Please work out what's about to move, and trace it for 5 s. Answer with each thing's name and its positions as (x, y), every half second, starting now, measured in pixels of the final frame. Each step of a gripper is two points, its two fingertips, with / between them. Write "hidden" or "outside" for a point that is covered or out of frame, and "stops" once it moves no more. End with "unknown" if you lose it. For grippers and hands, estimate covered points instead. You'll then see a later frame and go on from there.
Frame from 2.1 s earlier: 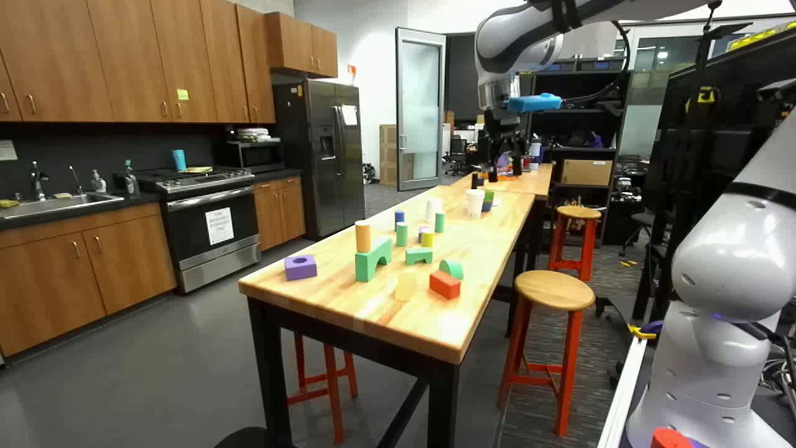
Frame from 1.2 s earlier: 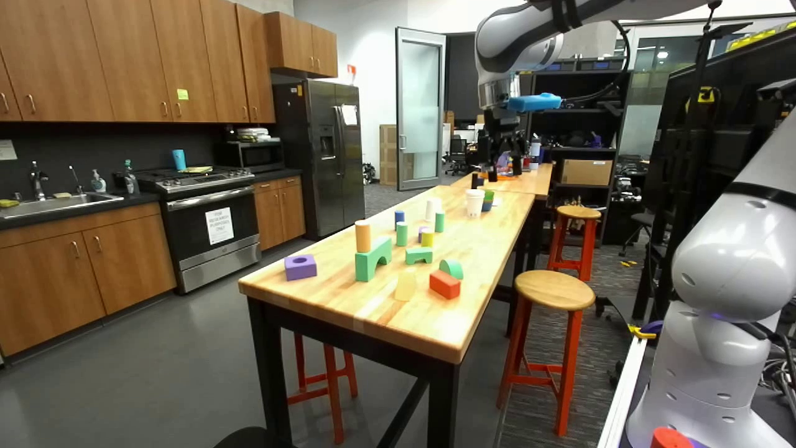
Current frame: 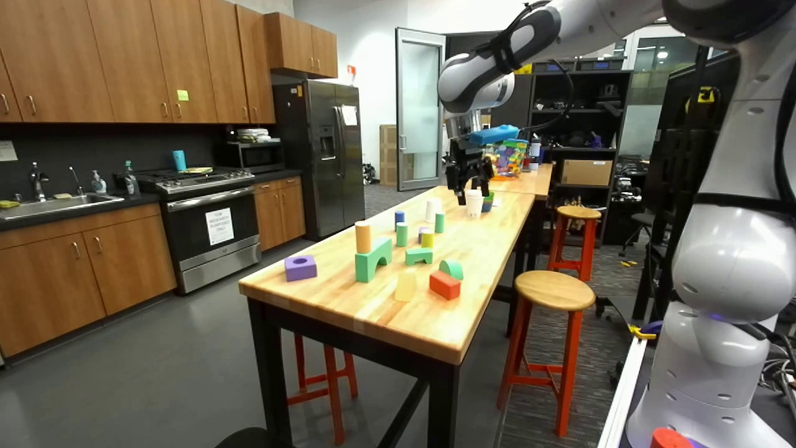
gripper: (485, 198)/(464, 206) (476, 194)/(455, 202) (463, 190)/(443, 199) (459, 187)/(444, 197) (458, 186)/(450, 196) (461, 185)/(457, 194) (456, 189)/(460, 197) (446, 202)/(461, 207) (446, 204)/(461, 209) (445, 204)/(461, 209) (431, 200)/(454, 205)

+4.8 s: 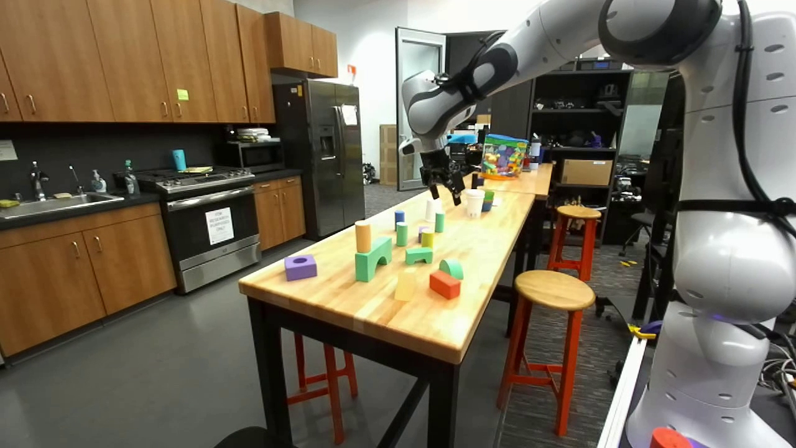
gripper: (437, 200)/(458, 206) (426, 201)/(451, 205) (422, 206)/(447, 210) (411, 212)/(439, 216) (425, 217)/(452, 220) (429, 222)/(455, 224) (422, 223)/(449, 224) (412, 222)/(439, 225) (412, 222)/(439, 225) (406, 217)/(432, 221) (408, 222)/(432, 226)

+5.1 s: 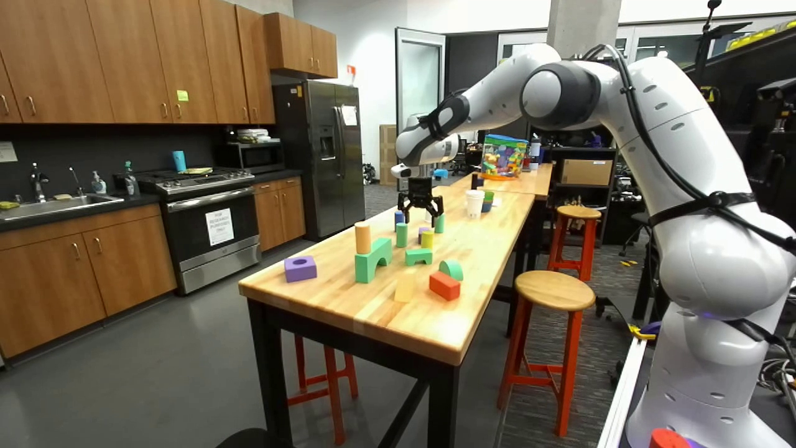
gripper: (409, 223)/(433, 227) (413, 218)/(436, 221) (416, 216)/(439, 218) (423, 215)/(446, 217) (428, 218)/(453, 220) (429, 220)/(454, 222) (425, 231)/(450, 233) (422, 231)/(447, 233) (421, 226)/(445, 229) stops

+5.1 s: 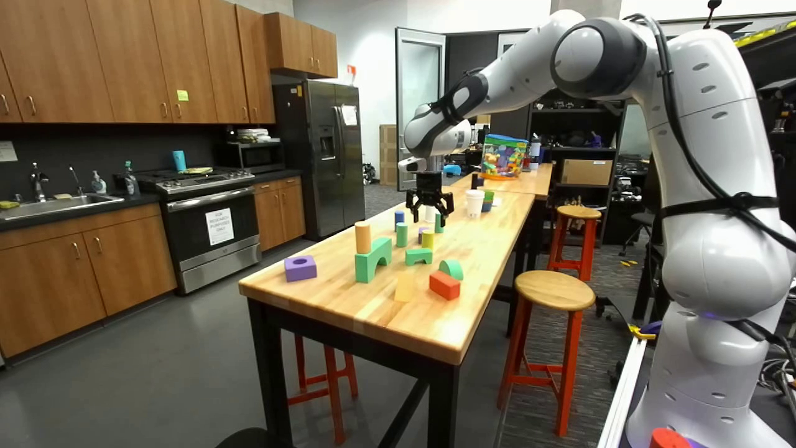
gripper: (417, 223)/(442, 227) (416, 226)/(441, 231) (417, 231)/(442, 236) (417, 233)/(443, 237) (421, 234)/(447, 237) (421, 238)/(448, 241) (422, 240)/(447, 243) (419, 237)/(445, 240) stops

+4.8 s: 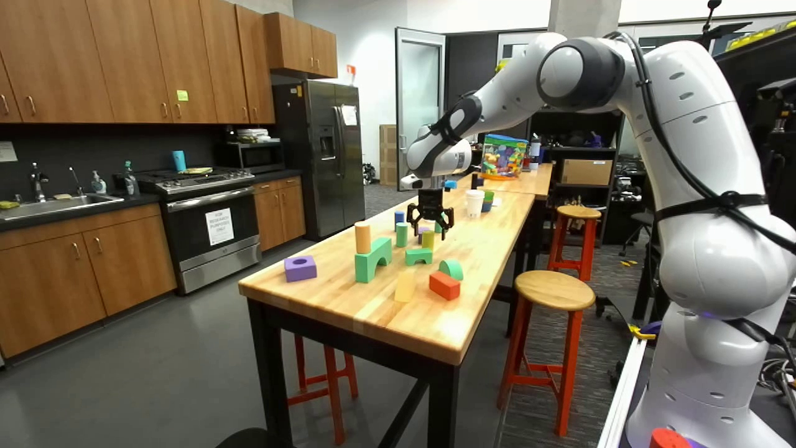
yellow cylinder block: (428, 245) (429, 245) (430, 245) (431, 244) (432, 241) (428, 230) (424, 223) (421, 221) (411, 214) (397, 205) (397, 205)
gripper: (417, 236)/(443, 240) (423, 239)/(436, 241) (426, 240)/(437, 241) (429, 241)/(440, 242) (429, 237)/(441, 239) (424, 226)/(436, 228) (418, 218)/(431, 219) (419, 218)/(432, 220) (407, 211)/(420, 212) (392, 201)/(404, 203) (392, 202)/(405, 203)

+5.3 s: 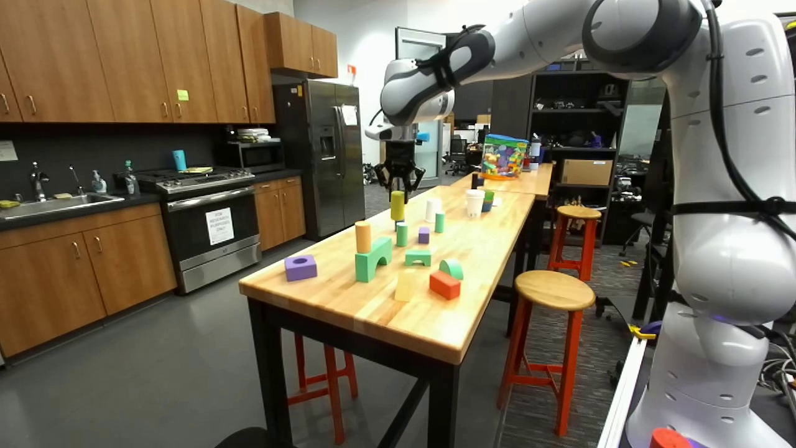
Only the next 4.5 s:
yellow cylinder block: (397, 205) (394, 214) (391, 217) (387, 217) (383, 218) (380, 221) (379, 224) stops
gripper: (392, 202)/(405, 204) (389, 209)/(402, 211) (385, 213)/(398, 215) (381, 213)/(394, 214) (378, 213)/(391, 215) (375, 216)/(389, 218) (374, 220)/(387, 221) stops

